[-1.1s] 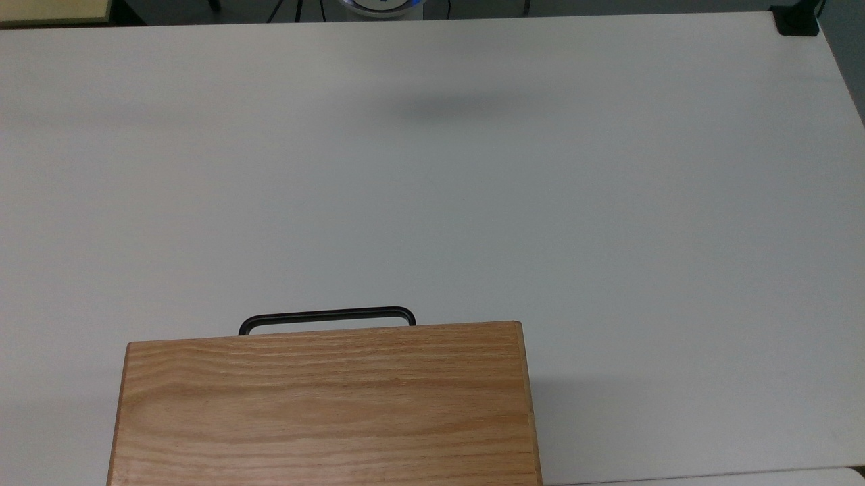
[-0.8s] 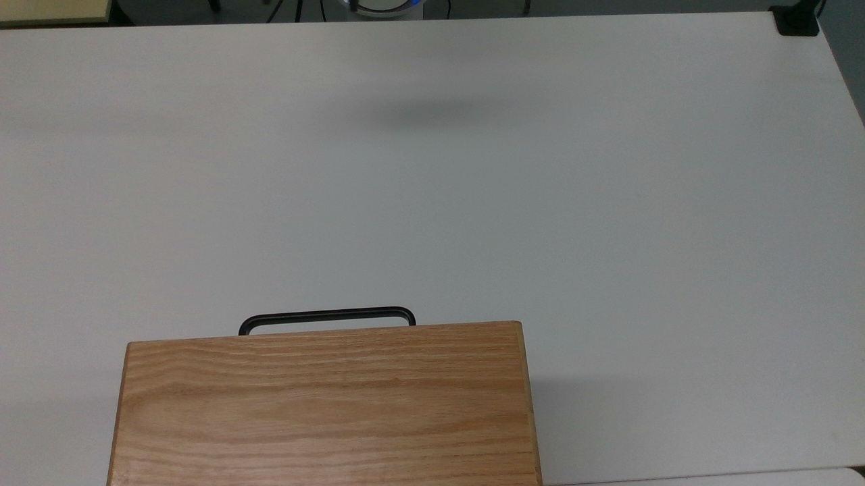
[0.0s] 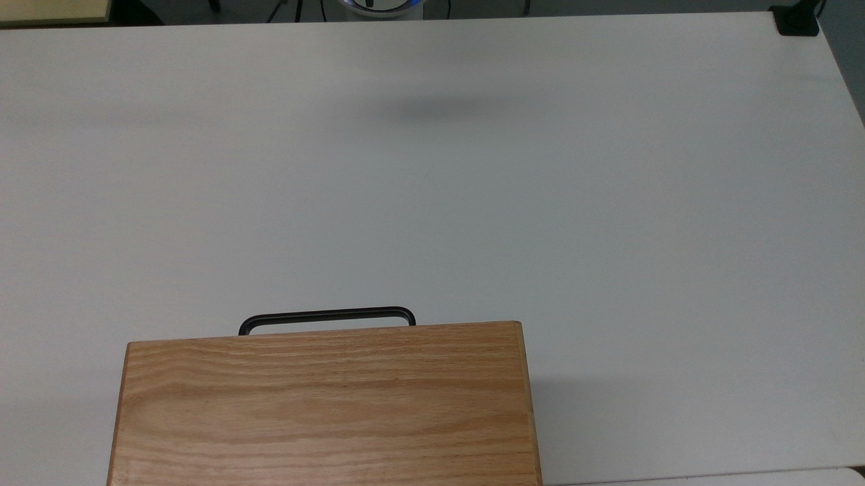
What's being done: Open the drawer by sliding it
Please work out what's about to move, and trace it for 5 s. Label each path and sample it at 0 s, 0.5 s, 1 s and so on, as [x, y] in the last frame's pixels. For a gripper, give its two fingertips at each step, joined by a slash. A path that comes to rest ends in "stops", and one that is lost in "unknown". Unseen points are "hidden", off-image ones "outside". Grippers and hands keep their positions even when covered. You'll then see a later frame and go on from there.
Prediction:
gripper: outside outside [314, 19]/[392, 23] [278, 84]/[316, 120] [283, 160]/[287, 201] [305, 241]/[301, 283] [313, 272]/[310, 312] [326, 291]/[325, 314] [324, 308]/[323, 310] [323, 306]/[323, 312] [322, 300]/[323, 335]

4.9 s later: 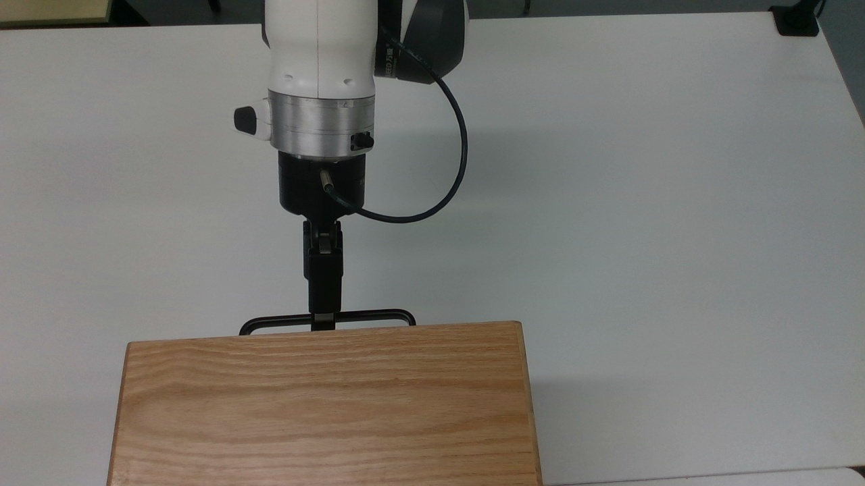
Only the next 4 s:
wooden drawer with black handle: [327, 463] [327, 458] [328, 426] [330, 350] [331, 278] [333, 237] [333, 244] stops
gripper: [322, 299]/[324, 335] [324, 324]/[324, 332] [322, 296]/[322, 304] [322, 222]/[322, 229] [325, 162]/[326, 168] [326, 128]/[327, 134] [319, 91]/[327, 122] [326, 17]/[394, 35] [285, 13]/[359, 22]

